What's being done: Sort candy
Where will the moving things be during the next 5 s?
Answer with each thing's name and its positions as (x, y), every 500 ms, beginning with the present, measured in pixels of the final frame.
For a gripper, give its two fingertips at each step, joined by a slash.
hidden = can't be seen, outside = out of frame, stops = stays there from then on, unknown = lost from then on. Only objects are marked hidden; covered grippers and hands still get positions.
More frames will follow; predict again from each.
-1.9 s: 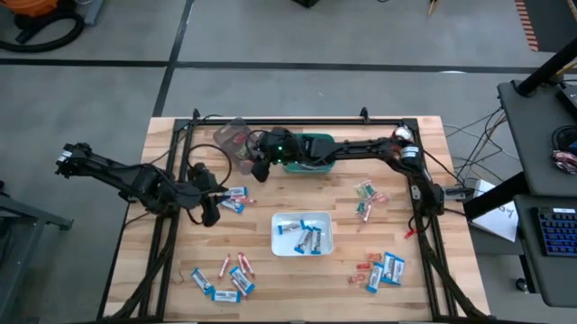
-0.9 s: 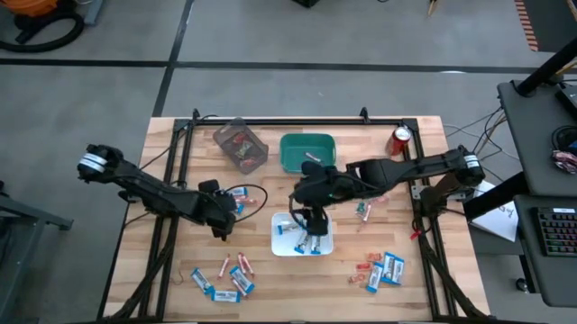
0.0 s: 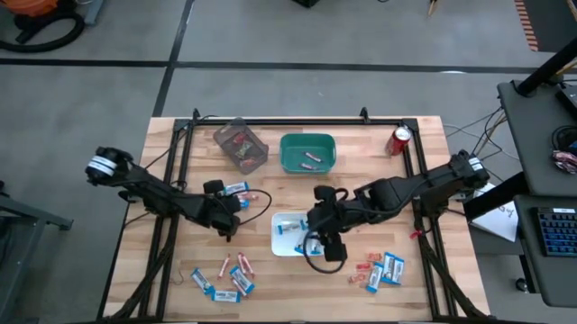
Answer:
blue and white candy bar: (236, 204) (243, 214) (259, 221) (274, 229) (289, 236) stops
robot's left gripper: (230, 204)/(231, 204) (240, 214)/(240, 214) (277, 228)/(277, 228) (295, 233)/(295, 235) (292, 228)/(292, 234) (275, 212)/(276, 218) (259, 195)/(260, 201) (255, 187)/(257, 193) stops
robot's right gripper: (310, 237)/(308, 224) (317, 250)/(314, 237) (317, 252)/(315, 239) (320, 254)/(318, 241) (323, 244)/(324, 231) (342, 225)/(347, 217) (371, 210)/(378, 206) (372, 210)/(381, 208) (368, 209)/(376, 207) (371, 211)/(376, 210) (371, 213)/(371, 213)

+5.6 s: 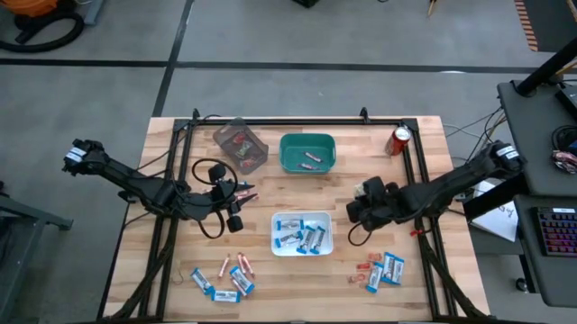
robot's left gripper: (254, 187)/(256, 193) (255, 187)/(256, 193) (255, 187)/(256, 193) (255, 187)/(256, 193) (254, 187)/(256, 193) (254, 199)/(255, 205) (236, 227)/(238, 231) (223, 254)/(226, 257) (224, 257)/(228, 261) (224, 256)/(228, 259) (225, 256)/(226, 256)
robot's right gripper: (358, 197)/(358, 197) (342, 158)/(342, 158) (316, 149)/(316, 149) (312, 148)/(312, 148) (311, 150)/(312, 146) (314, 147)/(316, 142) (320, 172)/(322, 167) (320, 181)/(321, 177) stops

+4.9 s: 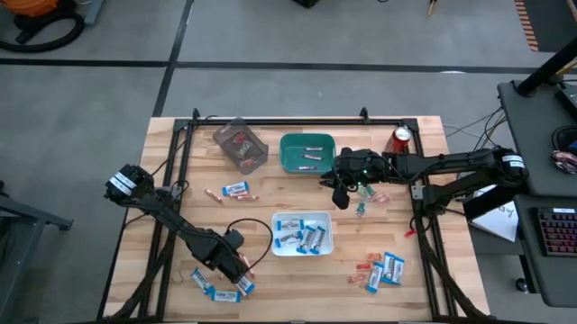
pink candy roll: hidden hidden hidden hidden (288, 213) (291, 213) (294, 198) (300, 175) (306, 166) stops
robot's left gripper: (226, 257)/(226, 257) (230, 244)/(230, 244) (258, 222)/(258, 222) (282, 213)/(282, 213) (294, 210)/(294, 210) (294, 210)/(294, 211) (289, 203)/(290, 209) (267, 194)/(269, 200) (269, 197)/(271, 203) (266, 198)/(268, 204) (264, 198)/(266, 204)
robot's right gripper: (319, 183)/(320, 179) (317, 191)/(318, 187) (303, 201)/(304, 196) (291, 219)/(290, 207) (289, 221)/(288, 208) (289, 215)/(289, 214) (289, 210)/(289, 209) (310, 158)/(311, 157) (315, 153)/(319, 149) (311, 167)/(315, 162) (328, 204)/(332, 200)

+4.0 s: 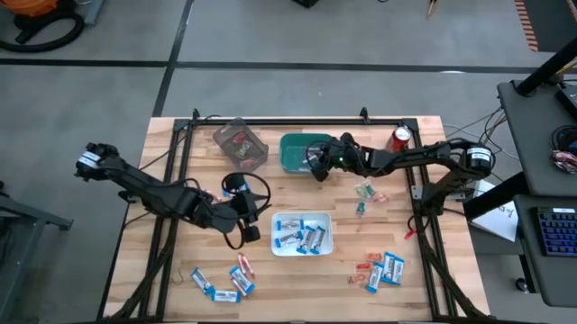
small teal wrapped candy: (361, 209) hidden hidden hidden hidden hidden hidden hidden hidden (288, 199) (286, 194)
robot's left gripper: (269, 197)/(271, 203) (266, 198)/(268, 204) (264, 198)/(266, 204) (253, 187)/(255, 192) (252, 185)/(254, 190) (251, 185)/(254, 190) (272, 208)/(273, 214) (283, 200)/(284, 206) (284, 194)/(285, 206) (291, 195)/(293, 207) (291, 198)/(291, 199)
robot's right gripper: (315, 153)/(319, 149) (311, 167)/(315, 162) (328, 204)/(332, 200) (360, 205)/(366, 202) (361, 209)/(368, 206) (356, 210)/(360, 208) (353, 202)/(353, 202) (323, 192)/(323, 192) (301, 201)/(301, 201) (288, 200)/(289, 200) (287, 201)/(287, 201)

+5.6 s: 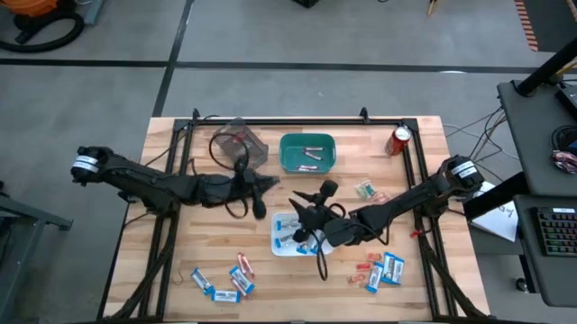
small teal wrapped candy: (278, 180) hidden hidden hidden (238, 148) stops
pink candy roll: hidden (213, 195) (213, 195) (213, 195) (213, 195) (213, 195) hidden hidden hidden hidden (291, 195)
robot's left gripper: (279, 178)/(279, 178) (248, 140)/(248, 140) (243, 141)/(245, 144) (252, 152)/(255, 156) (234, 192)/(235, 198) (216, 189)/(218, 197) (209, 191)/(211, 200) (214, 193)/(214, 200) (213, 198)/(213, 199) (265, 192)/(265, 192) (294, 194)/(294, 195)
robot's right gripper: (290, 198)/(293, 192) (298, 197)/(302, 191) (299, 197)/(302, 191) (303, 197)/(307, 191) (306, 203)/(309, 197) (307, 203)/(310, 197) (308, 203)/(311, 197) (307, 205)/(310, 199) (307, 208)/(310, 201) (304, 214)/(307, 207) (295, 204)/(298, 198)

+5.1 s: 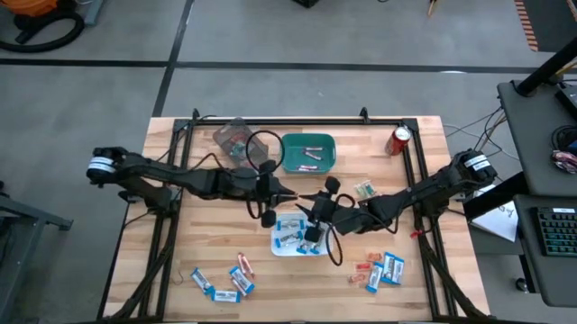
pink candy roll: (291, 195) (295, 193) (296, 195) (298, 182) (303, 156) (299, 151) (291, 156) stops
robot's left gripper: (297, 195)/(297, 196) (300, 195)/(300, 195) (302, 198)/(302, 199) (298, 192)/(298, 199) (278, 160)/(282, 168) (264, 174)/(268, 183) (252, 219)/(252, 228) (237, 251)/(235, 261) (212, 270)/(211, 280) (204, 274)/(201, 291) (201, 272)/(198, 286)
robot's right gripper: (295, 202)/(298, 196) (298, 198)/(301, 192) (298, 196)/(299, 195) (299, 187)/(299, 187) (308, 147)/(308, 147) (307, 152)/(311, 148) (305, 164)/(310, 157) (303, 187)/(306, 179) (304, 200)/(305, 191) stops

